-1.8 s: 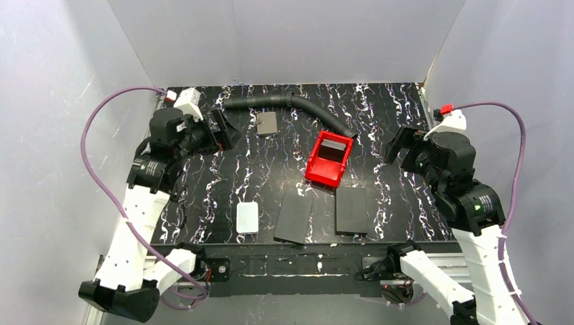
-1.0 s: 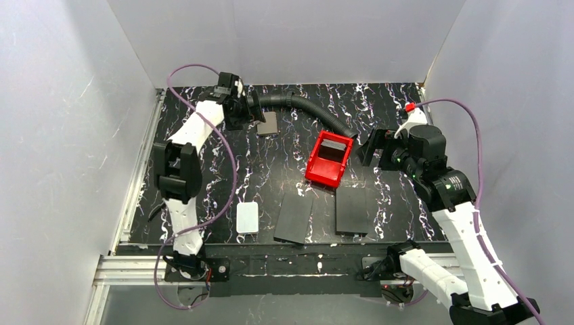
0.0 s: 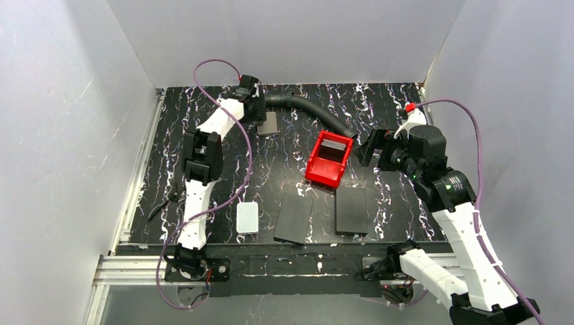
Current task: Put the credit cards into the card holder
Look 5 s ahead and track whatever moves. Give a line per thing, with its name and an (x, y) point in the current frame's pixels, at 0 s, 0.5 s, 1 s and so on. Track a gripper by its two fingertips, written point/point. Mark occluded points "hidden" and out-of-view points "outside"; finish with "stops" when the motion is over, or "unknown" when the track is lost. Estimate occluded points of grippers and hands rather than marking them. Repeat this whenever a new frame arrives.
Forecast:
grey card holder with blue sleeves: (266, 123) (268, 124) (262, 141) (259, 160) (257, 170) (256, 172) (249, 173) (241, 173) stops
robot's left gripper: (251, 120)/(262, 120) (257, 120)/(258, 120) (250, 122)/(250, 122) (252, 141)/(252, 141) (244, 159)/(244, 159) (239, 159)/(239, 159) (224, 170)/(224, 170) (217, 180)/(217, 180) stops
robot's right gripper: (355, 151)/(381, 153) (351, 153)/(376, 154) (326, 160)/(351, 155) (280, 174)/(303, 167) (275, 166)/(291, 165) (274, 177)/(285, 177) (263, 177)/(275, 176) (257, 177)/(268, 176) (251, 173)/(262, 173) (247, 169)/(260, 170) (244, 163)/(255, 164)

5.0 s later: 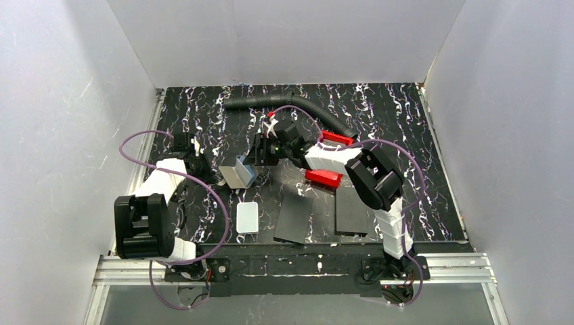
grey card holder with blue sleeves: (238, 172) (238, 172) (238, 172) (240, 172) (246, 172) (251, 172) stops
robot's left gripper: (217, 181)/(217, 181) (217, 181)/(217, 181) (217, 181)/(217, 181) (221, 180)/(221, 180) (215, 178)/(231, 169) (230, 168)/(237, 164) (249, 171)/(253, 169) (240, 183)/(243, 181) (239, 183)/(243, 182) (239, 183)/(244, 182) (247, 174)/(252, 173)
robot's right gripper: (243, 162)/(254, 163) (246, 163)/(251, 163) (246, 163)/(250, 163) (248, 164)/(248, 164) (259, 156)/(259, 156) (262, 160)/(262, 160) (263, 160)/(263, 160) (264, 161)/(265, 161) (265, 170)/(275, 168) (261, 171)/(274, 168) (261, 167)/(277, 168)

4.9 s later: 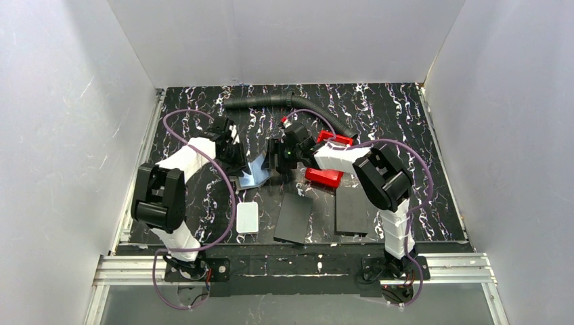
robot's right gripper: (261, 167)/(276, 168) (260, 162)/(277, 165) (260, 163)/(272, 164) (269, 167)/(276, 166) (271, 167)/(281, 165) (271, 168)/(282, 166) (264, 160)/(278, 158) (266, 163)/(266, 163) (269, 171)/(269, 171) stops

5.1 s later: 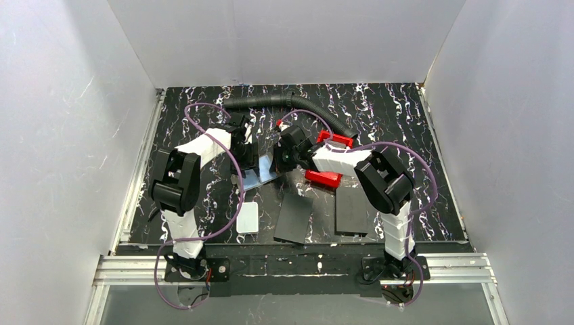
robot's left gripper: (246, 176)/(257, 175) (246, 176)/(257, 175) (246, 176)/(258, 175) (245, 176)/(258, 176) (247, 175)/(260, 175) (251, 170)/(263, 170) (252, 165)/(266, 164) (256, 161)/(273, 159) (257, 155)/(276, 154) stops
robot's right gripper: (271, 170)/(271, 170) (270, 167)/(270, 167) (278, 155)/(280, 155) (320, 146)/(330, 142) (308, 154)/(322, 148) (306, 154)/(322, 148) (319, 150)/(334, 144) (326, 159)/(341, 145) (328, 158)/(336, 140) (327, 163)/(333, 145) (325, 161)/(331, 144)

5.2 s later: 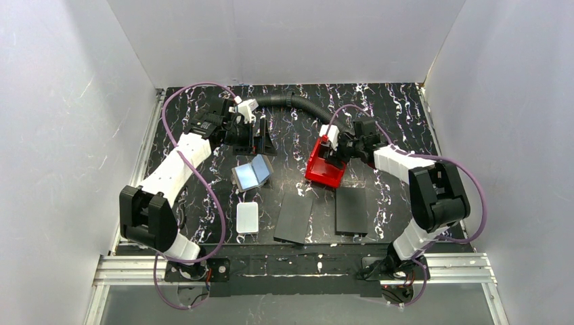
robot's right gripper: (324, 162)/(329, 146) (323, 163)/(327, 149) (323, 163)/(327, 148) (323, 162)/(327, 147) (322, 158)/(327, 143) (322, 157)/(326, 143) (322, 160)/(326, 147) (321, 162)/(324, 150) (320, 153)/(331, 138) (326, 149)/(342, 132) (328, 166)/(339, 146)

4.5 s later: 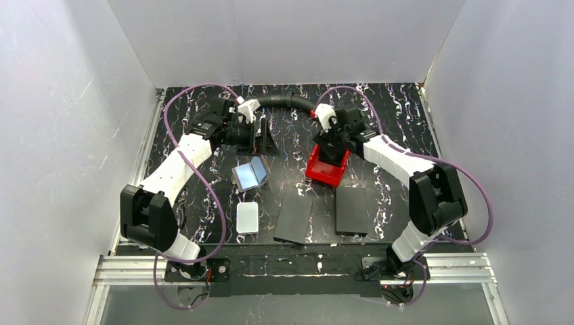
robot's left gripper: (263, 153)/(279, 154) (264, 156)/(280, 156) (265, 158)/(281, 157) (265, 158)/(281, 157) (265, 158)/(282, 157) (265, 158)/(282, 157) (265, 158)/(282, 157) (265, 158)/(282, 157) (265, 158)/(282, 158) (264, 156)/(280, 156) (292, 141)/(308, 141)
robot's right gripper: (326, 149)/(342, 132) (329, 167)/(340, 147) (325, 170)/(335, 151) (325, 169)/(335, 149) (324, 168)/(334, 148) (322, 165)/(336, 147) (329, 161)/(341, 147) (330, 167)/(340, 150) (332, 158)/(343, 141) (325, 150)/(341, 136) (332, 128)/(353, 122)

